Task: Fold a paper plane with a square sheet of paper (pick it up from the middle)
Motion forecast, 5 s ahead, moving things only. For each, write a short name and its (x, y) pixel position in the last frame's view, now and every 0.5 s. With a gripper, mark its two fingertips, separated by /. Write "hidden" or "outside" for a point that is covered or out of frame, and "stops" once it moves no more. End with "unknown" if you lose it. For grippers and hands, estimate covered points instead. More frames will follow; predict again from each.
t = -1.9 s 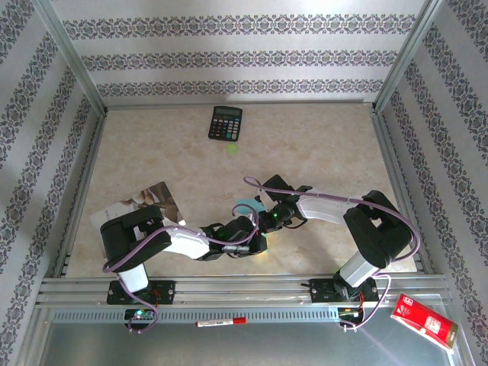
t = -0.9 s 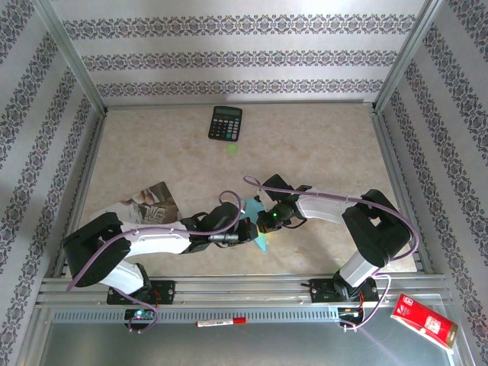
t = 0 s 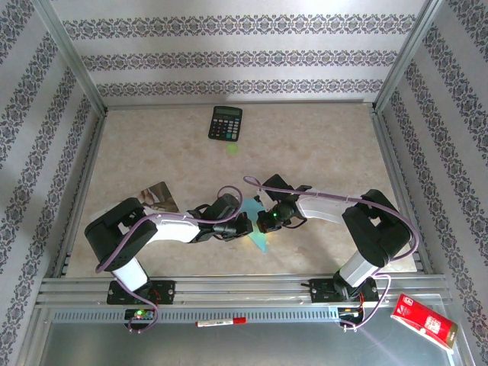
robot's right gripper: (261, 230)/(261, 230) (261, 230)/(261, 230) (260, 230)/(261, 230) (260, 229)/(261, 229) (260, 229)/(262, 229) (264, 223)/(270, 222) (254, 246)/(256, 245) (257, 246)/(258, 245) (258, 249)/(258, 249) (264, 253)/(264, 253) (271, 257)/(271, 257)

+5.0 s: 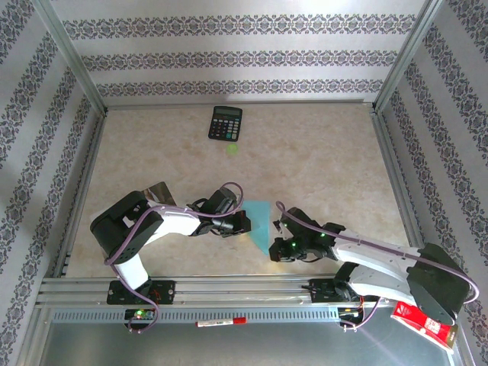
light blue folded paper: (254, 223) (254, 222) (253, 222) (253, 222) (253, 222) (253, 222) (253, 222) (253, 222) (252, 221) (252, 221) (243, 221)
robot's left gripper: (250, 229)/(250, 229) (250, 228)/(250, 228) (247, 227)/(249, 226) (250, 237)/(250, 237) (255, 240)/(255, 240) (254, 238)/(254, 238) (256, 242)/(256, 242) (251, 236)/(251, 236) (243, 226)/(243, 226) (226, 215)/(227, 214) (219, 218)/(225, 216)
robot's right gripper: (271, 257)/(271, 257) (262, 250)/(262, 250) (259, 251)/(259, 251) (259, 251)/(259, 251) (259, 251)/(259, 251) (259, 251)/(259, 251) (260, 251)/(260, 251) (260, 251)/(260, 251) (260, 251)/(260, 251) (260, 250)/(260, 250) (255, 241)/(258, 241)

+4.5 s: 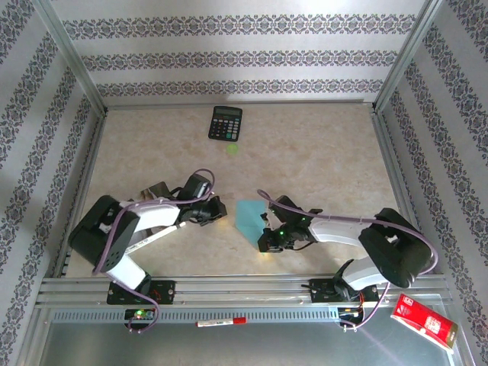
light blue folded paper: (252, 221) (243, 221) (243, 221) (243, 221) (243, 219) (242, 218) (242, 218) (242, 218) (243, 217) (243, 217) (230, 215)
robot's left gripper: (226, 215)/(226, 214) (219, 218)/(225, 216) (227, 230)/(235, 228) (223, 232)/(233, 230) (221, 236)/(233, 233) (223, 234)/(235, 230) (227, 221)/(236, 217) (231, 221)/(237, 218) (233, 221)/(236, 220) (234, 220)/(234, 220) (225, 215)/(226, 215)
robot's right gripper: (260, 250)/(260, 250) (256, 241)/(259, 240) (256, 233)/(263, 231) (251, 228)/(255, 228) (253, 226)/(254, 226) (252, 226)/(252, 226) (252, 226)/(252, 226) (253, 225)/(253, 225) (253, 225)/(253, 225) (253, 225)/(257, 225) (253, 218)/(265, 214)

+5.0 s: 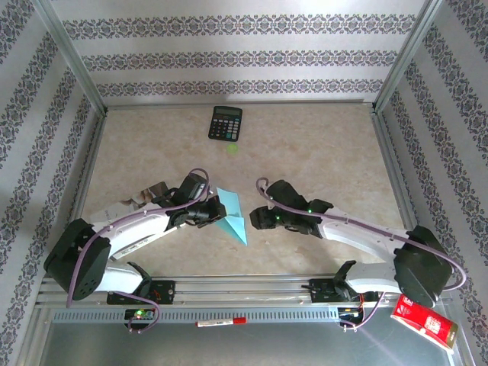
light blue folded paper: (230, 215) (229, 217) (228, 219) (229, 219) (230, 218) (229, 218) (235, 218) (236, 218) (237, 217) (240, 215) (242, 215)
robot's right gripper: (254, 218)/(266, 214) (239, 233)/(251, 225) (230, 236)/(240, 229) (234, 234)/(240, 230) (237, 233)/(240, 231) (239, 230)/(239, 230) (245, 231)/(245, 231) (243, 230)/(243, 230) (246, 230)/(246, 230) stops

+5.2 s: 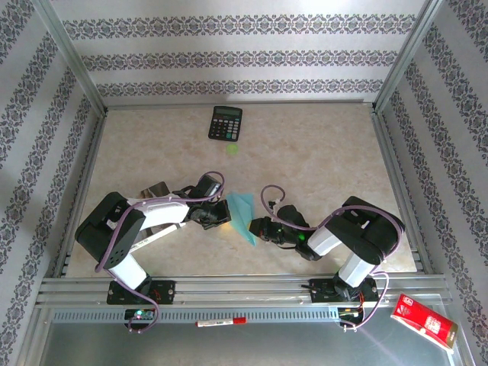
robot's left gripper: (229, 220)/(229, 220) (228, 218)/(229, 218) (239, 214)/(239, 214) (242, 208)/(242, 208) (222, 209)/(222, 209) (226, 214)/(226, 214) (239, 213)/(239, 213) (244, 214)/(245, 214) stops

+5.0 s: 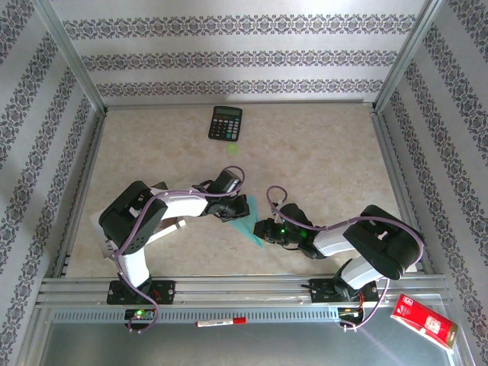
robot's right gripper: (253, 229)/(254, 230) (256, 229)/(258, 231) (260, 231)/(263, 232) (266, 233)/(269, 234) (248, 227)/(251, 227) (251, 227)/(253, 228) (255, 231)/(257, 231) (257, 230)/(259, 230) (250, 232)/(252, 232) (255, 234)/(257, 234) (257, 233)/(258, 233)

